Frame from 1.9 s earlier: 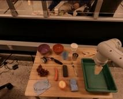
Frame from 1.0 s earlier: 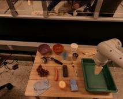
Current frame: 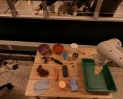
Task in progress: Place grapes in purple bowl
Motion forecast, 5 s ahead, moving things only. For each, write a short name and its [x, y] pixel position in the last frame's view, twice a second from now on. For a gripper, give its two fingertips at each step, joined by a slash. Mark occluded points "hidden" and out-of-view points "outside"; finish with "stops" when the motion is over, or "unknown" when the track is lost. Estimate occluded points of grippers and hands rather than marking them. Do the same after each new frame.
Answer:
robot's right gripper: [96, 72]/[92, 58] [96, 72]/[92, 58] [96, 72]/[92, 58] [96, 73]/[92, 59] [90, 74]/[86, 60] [82, 75]/[77, 61] [72, 75]/[70, 62] [72, 76]/[69, 62] [65, 78]/[62, 64] [57, 79]/[53, 65] [53, 80]/[49, 67]

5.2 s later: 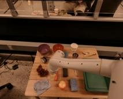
bunch of dark red grapes: [42, 71] [42, 71] [42, 71] [42, 71] [42, 71] [42, 71] [41, 71] stops
robot's right gripper: [51, 80]/[46, 67] [51, 80]/[46, 67] [47, 77]/[43, 65] [44, 76]/[40, 64] [40, 78]/[36, 65] [43, 76]/[40, 64] [43, 73]/[41, 67] [41, 71]/[41, 70] [41, 71]/[41, 71] [40, 70]/[40, 70] [40, 68]/[40, 67]

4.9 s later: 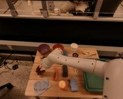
bunch of dark red grapes: [40, 70] [40, 70] [40, 70] [40, 70] [40, 70] [39, 66] [37, 61] [36, 55] [37, 49] [39, 46] [40, 43]
robot's right gripper: [40, 68]/[40, 67] [39, 68]/[39, 67] [39, 68]/[39, 67] [39, 68]/[39, 67] [39, 68]/[39, 67] [38, 64]/[37, 63] [35, 59]/[35, 58] [34, 51]/[34, 50] [35, 45]/[35, 44] [38, 41]/[38, 40] [39, 40]/[38, 39]

